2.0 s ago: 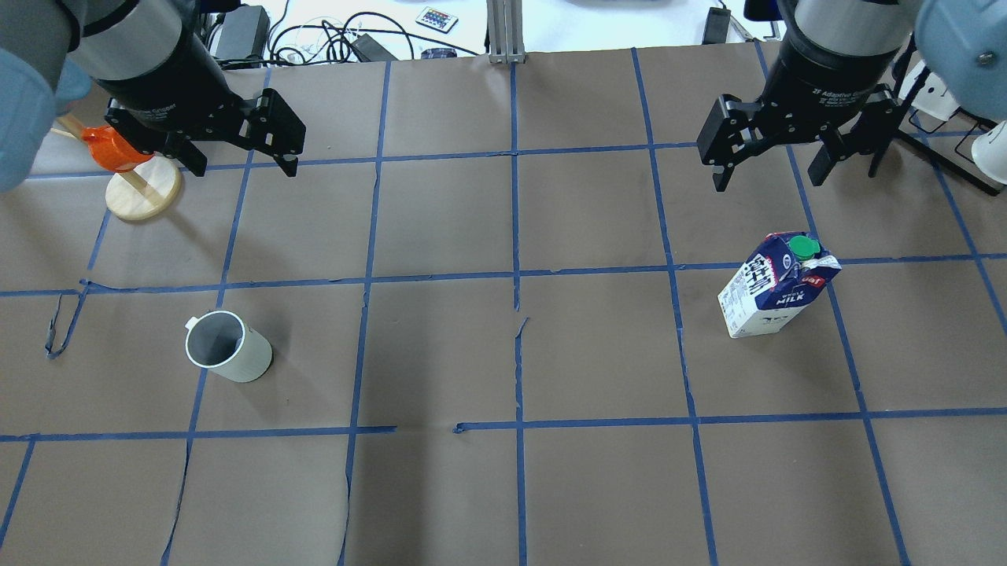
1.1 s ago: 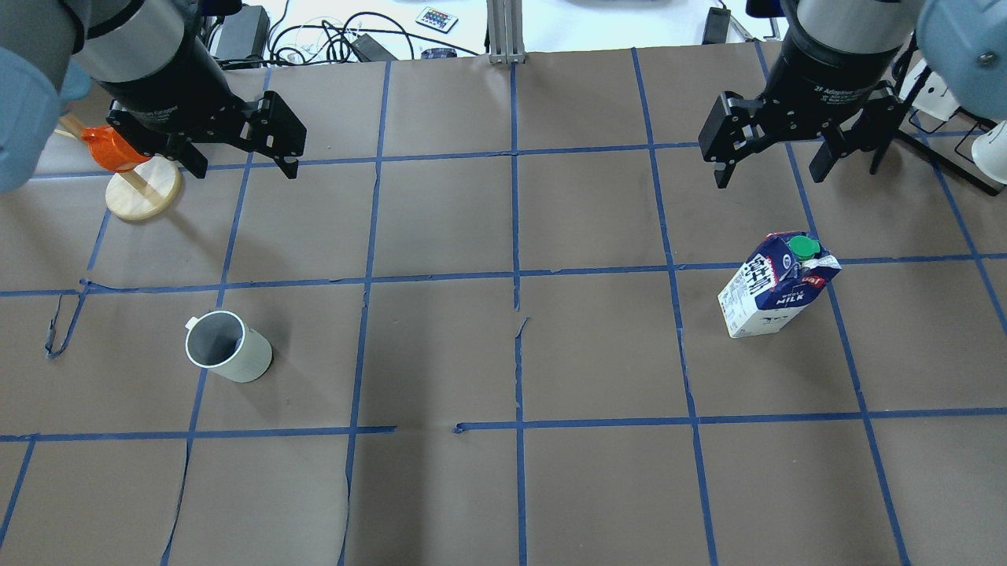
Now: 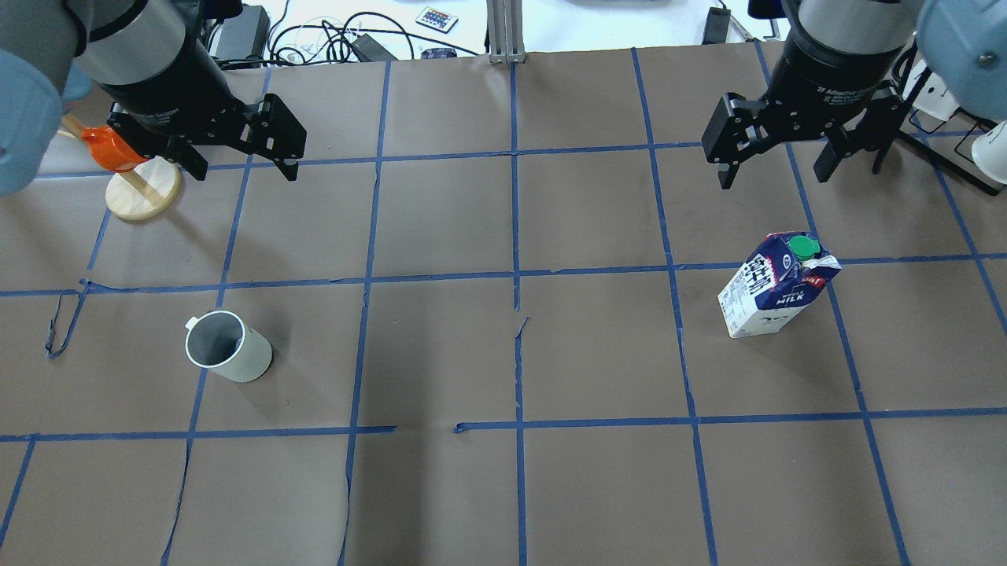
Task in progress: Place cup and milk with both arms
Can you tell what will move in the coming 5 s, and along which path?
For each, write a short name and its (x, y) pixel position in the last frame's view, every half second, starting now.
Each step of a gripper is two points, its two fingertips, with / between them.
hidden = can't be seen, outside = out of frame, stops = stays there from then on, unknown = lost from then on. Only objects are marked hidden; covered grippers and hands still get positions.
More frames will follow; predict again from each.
robot's left gripper: (208, 174)/(291, 174) (208, 176)/(291, 176) (207, 176)/(291, 176) (207, 176)/(290, 176) (207, 176)/(291, 176) (208, 179)/(291, 178) (190, 206)/(270, 201) (183, 274)/(253, 268) (208, 320)/(269, 320) (221, 335)/(271, 337) (235, 332)/(242, 333)
robot's right gripper: (727, 181)/(815, 175) (727, 181)/(815, 175) (727, 181)/(815, 175) (727, 180)/(815, 174) (727, 179)/(815, 174) (749, 175)/(836, 170) (795, 175)/(880, 171) (778, 186)/(856, 181) (768, 211)/(842, 207) (762, 244)/(833, 239) (762, 258)/(831, 253)

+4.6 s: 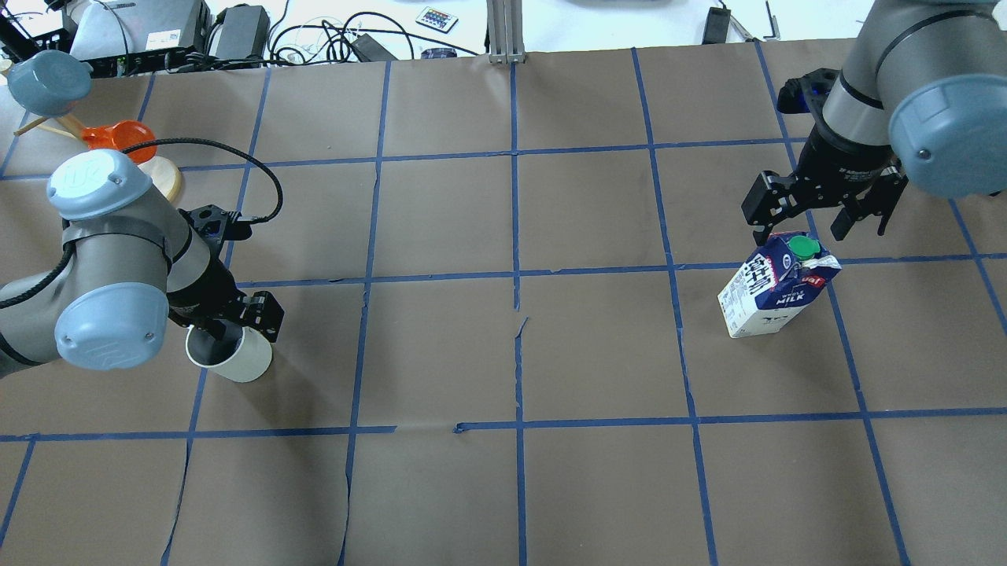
white mug: (230, 346) (229, 323) (253, 295) (340, 253) (427, 212) (486, 191) (504, 195) stops
blue and white milk carton: (776, 286) (776, 286) (776, 286) (776, 285) (777, 285) (776, 276) (772, 264) (738, 241) (693, 212) (647, 183) (615, 177)
robot's left gripper: (221, 336)/(267, 338) (237, 329)/(241, 329) (262, 282)/(265, 282) (351, 225)/(353, 224) (448, 189)/(450, 187) (515, 172)/(517, 170) (525, 181)/(534, 175) (495, 169)/(532, 144) (405, 127)/(463, 104) (341, 144)/(411, 124) (295, 182)/(368, 167)
robot's right gripper: (762, 248)/(833, 242) (762, 259)/(830, 253) (765, 262)/(826, 257) (767, 264)/(821, 260) (776, 262)/(811, 260) (782, 248)/(810, 246) (776, 235)/(805, 233) (761, 230)/(790, 228) (734, 190)/(763, 189) (653, 154)/(680, 154) (605, 146)/(631, 147)

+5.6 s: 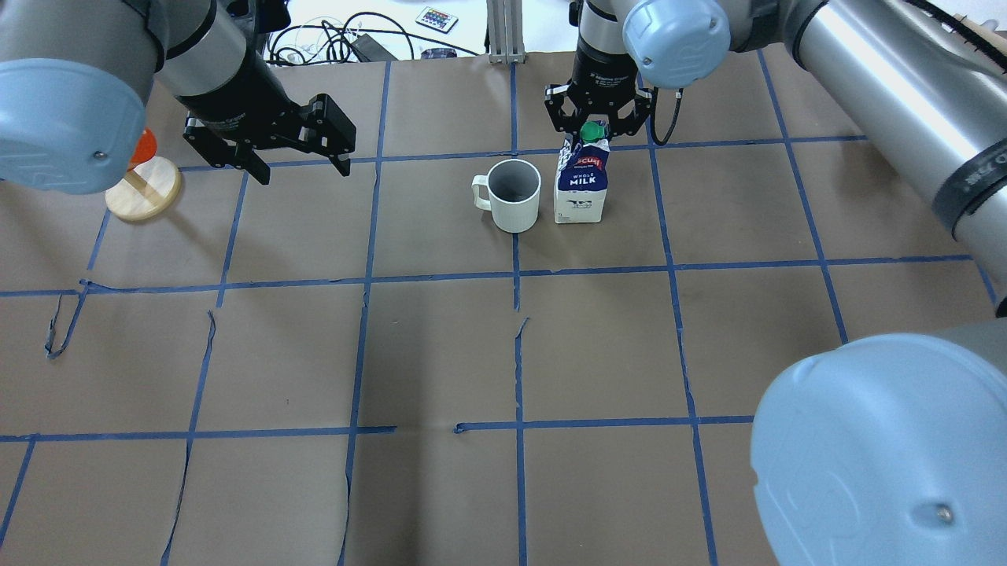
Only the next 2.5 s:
robot's left gripper: (270, 178)/(344, 169) (244, 169)/(321, 167) stops
robot's right gripper: (579, 147)/(603, 148) (566, 150)/(591, 151) (561, 147)/(590, 148) (558, 129)/(622, 131) (641, 109)/(718, 110) (695, 131)/(778, 133)

